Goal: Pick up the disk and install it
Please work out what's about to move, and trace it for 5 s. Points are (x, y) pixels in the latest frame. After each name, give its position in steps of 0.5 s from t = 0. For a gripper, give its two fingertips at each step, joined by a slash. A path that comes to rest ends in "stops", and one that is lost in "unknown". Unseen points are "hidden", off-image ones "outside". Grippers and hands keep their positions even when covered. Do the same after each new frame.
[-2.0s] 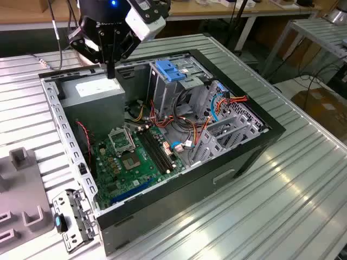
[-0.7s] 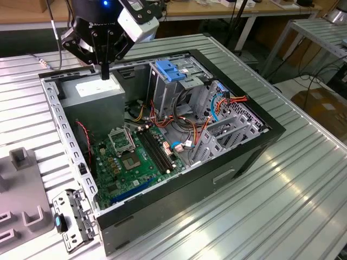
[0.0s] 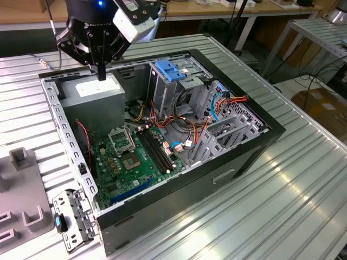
gripper: (102, 80)/(101, 80) (100, 80)/(100, 80) (99, 80)/(99, 80) (97, 81)/(97, 81) (96, 81)/(96, 81) (95, 81)/(94, 81) (93, 82)/(93, 82) (92, 82)/(92, 82) (91, 82)/(90, 82) stops

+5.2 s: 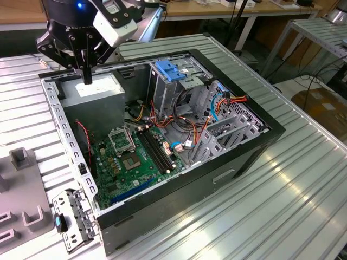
gripper: (88, 83)/(88, 83) (87, 84)/(86, 84) (83, 85)/(82, 85) (79, 86)/(78, 86) (78, 86)/(78, 86) (74, 87)/(73, 87) (65, 89)/(65, 89) (56, 91)/(56, 91) (50, 93)/(49, 93) (40, 95)/(39, 95) (28, 98)/(28, 98)

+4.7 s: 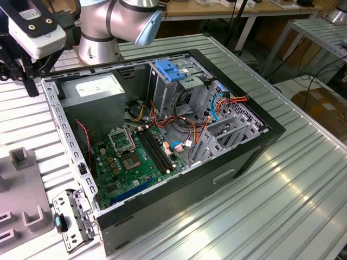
gripper: (35, 96)/(34, 96) (25, 98)/(24, 98) (16, 100)/(16, 101) (4, 103)/(4, 103) outside outside outside outside outside outside outside

